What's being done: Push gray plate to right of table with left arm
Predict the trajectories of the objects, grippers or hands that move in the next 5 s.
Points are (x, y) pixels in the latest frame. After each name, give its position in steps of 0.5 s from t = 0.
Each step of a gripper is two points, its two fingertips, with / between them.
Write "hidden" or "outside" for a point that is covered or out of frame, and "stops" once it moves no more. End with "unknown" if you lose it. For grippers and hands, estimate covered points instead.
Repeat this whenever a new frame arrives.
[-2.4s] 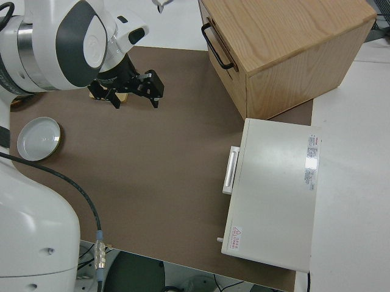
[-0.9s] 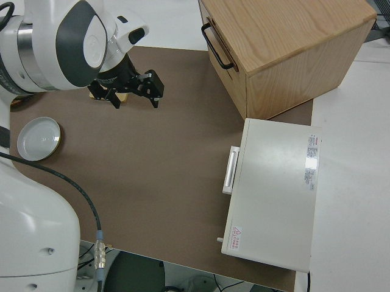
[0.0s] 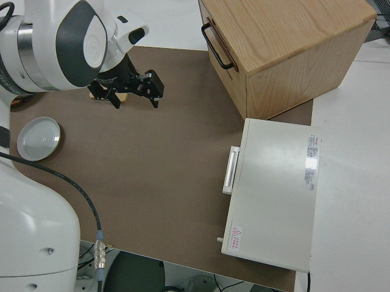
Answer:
gray plate: (39, 139) (39, 139) (39, 139) (36, 140) (43, 141) (51, 143) (67, 145) (95, 147) (117, 150) (129, 151) (140, 153)
left gripper: outside outside (26, 141)/(7, 148) (23, 141)/(17, 144) (28, 142)/(26, 145) (35, 144)/(33, 147) (51, 147)/(49, 150) (78, 151)/(76, 154) (100, 154)/(97, 158) (111, 156)/(108, 160) (122, 158)/(120, 162)

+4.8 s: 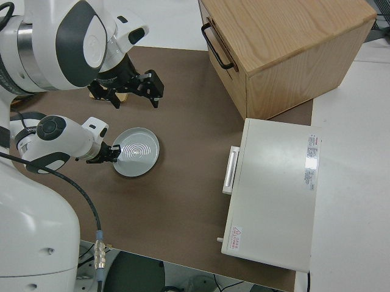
gray plate: (136, 152) (146, 154) (149, 153) (150, 152) stops
left gripper: (118, 158)/(115, 161) (129, 160)/(126, 163) (129, 155)/(118, 159) (128, 149)/(109, 155) (127, 144)/(101, 151) outside outside outside outside outside outside

